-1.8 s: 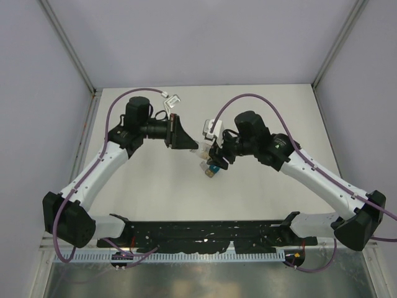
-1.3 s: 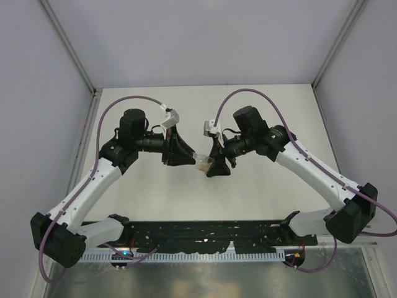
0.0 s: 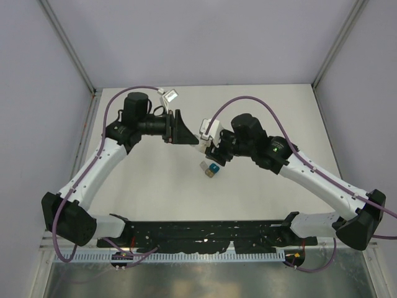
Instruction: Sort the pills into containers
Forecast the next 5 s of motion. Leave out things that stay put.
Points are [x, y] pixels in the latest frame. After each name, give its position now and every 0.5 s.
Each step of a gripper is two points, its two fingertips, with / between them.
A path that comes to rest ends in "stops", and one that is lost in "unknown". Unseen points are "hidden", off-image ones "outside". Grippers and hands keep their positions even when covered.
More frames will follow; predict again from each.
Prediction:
clear pill bottle: [202, 147] [202, 147] [204, 157] [200, 158] [199, 152] [199, 153] [199, 156] [199, 159] stops
robot's left gripper: [193, 140]/[199, 141] [194, 141]/[198, 142] [195, 150]/[197, 155] [192, 152]/[196, 171] [188, 138]/[195, 145] [194, 140]/[196, 141] [194, 144]/[196, 146] [190, 153]/[191, 160] [190, 147]/[194, 164] [197, 151]/[201, 167] [201, 156]/[203, 165]
robot's right gripper: [207, 156]/[211, 142] [207, 157]/[211, 143] [207, 167]/[209, 154] [205, 171]/[204, 159] [204, 163]/[206, 150] [205, 158]/[209, 144] [206, 161]/[209, 147] [203, 171]/[203, 158] stops

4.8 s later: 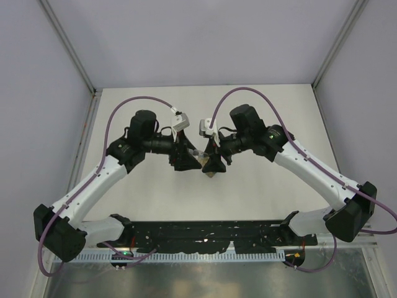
clear pill bottle: [200, 159] [201, 159] [194, 159] [181, 159] [169, 158] stops
robot's left gripper: [199, 154]/[202, 166] [201, 157]/[203, 166] [187, 150]/[192, 159] [166, 150]/[173, 157] [162, 156]/[169, 163] [163, 155]/[171, 162] [160, 153]/[174, 165] [156, 143]/[172, 156] [151, 142]/[167, 156] stops
robot's right gripper: [203, 170]/[202, 158] [204, 172]/[204, 157] [208, 170]/[212, 150] [217, 161]/[226, 144] [217, 162]/[226, 145] [218, 163]/[227, 146] [218, 165]/[226, 147] [220, 177]/[225, 161] [217, 179]/[222, 165] [214, 181]/[218, 168] [214, 184]/[218, 170]

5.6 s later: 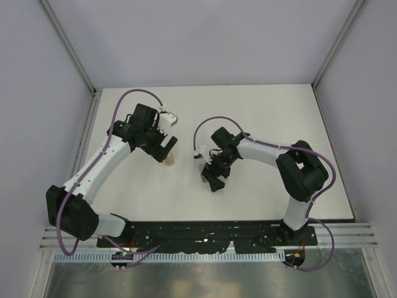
teal and grey pill organizer: [207, 174] [207, 174] [207, 175] hidden hidden hidden hidden [206, 172] [205, 169] [203, 167] [203, 166]
robot's left gripper: [149, 144]/[166, 157] [149, 144]/[166, 157] [149, 144]/[165, 158] [147, 144]/[164, 157] [142, 145]/[160, 156] [142, 144]/[160, 156] [142, 144]/[160, 155] [152, 145]/[168, 155] [175, 140]/[188, 143] [193, 148]/[204, 151] [194, 153]/[203, 156]
robot's right gripper: [213, 191]/[216, 177] [215, 192]/[218, 177] [217, 188]/[220, 171] [214, 183]/[215, 165] [213, 185]/[212, 168] [212, 185]/[211, 171] [212, 183]/[211, 174] [211, 179]/[210, 169] [206, 173]/[206, 162] stops

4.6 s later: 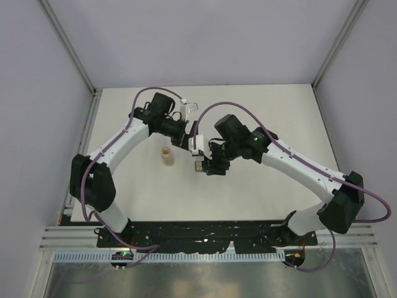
robot's left gripper: [194, 150]/[204, 153] [194, 156]/[204, 159] [198, 160]/[206, 164] [201, 162]/[206, 164] [203, 164]/[206, 165] stops
robot's right gripper: [207, 174]/[207, 163] [208, 173]/[208, 162] [208, 170]/[208, 160] [208, 169]/[209, 158] [208, 168]/[209, 157] stops

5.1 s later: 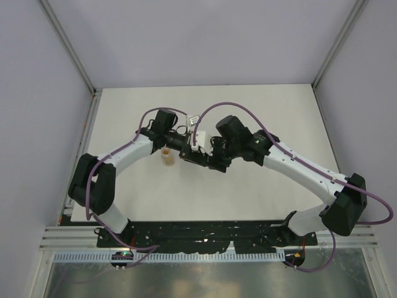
teal and grey pill organizer: hidden [203, 154] [202, 154] [203, 157] [203, 159] [203, 159] [204, 160] [208, 156] [213, 154] [215, 156] [217, 159]
robot's left gripper: [206, 165]/[208, 164] [203, 161]/[204, 160] [201, 159]/[202, 159] [203, 162]/[204, 163] [204, 164]/[204, 164] [204, 164]/[205, 165] [204, 165]/[205, 165] [206, 161]/[207, 161] [211, 159]/[213, 159] [213, 161]/[216, 161] [215, 163]/[218, 162]
robot's right gripper: [210, 168]/[211, 155] [210, 167]/[213, 149] [212, 162]/[216, 145] [206, 164]/[208, 149] [205, 166]/[206, 157] [206, 168]/[207, 154] [211, 163]/[213, 144] [218, 166]/[223, 148] [228, 165]/[235, 147] [230, 164]/[238, 146] [230, 165]/[238, 148]

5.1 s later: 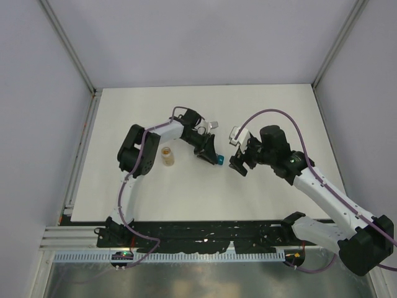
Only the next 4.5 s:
robot's left gripper: [215, 163]/[218, 163] [216, 165]/[219, 165] [215, 166]/[219, 165] [215, 166]/[219, 165] [214, 166]/[219, 165] [212, 166]/[218, 165] [211, 165]/[217, 164] [210, 163]/[216, 163] stops

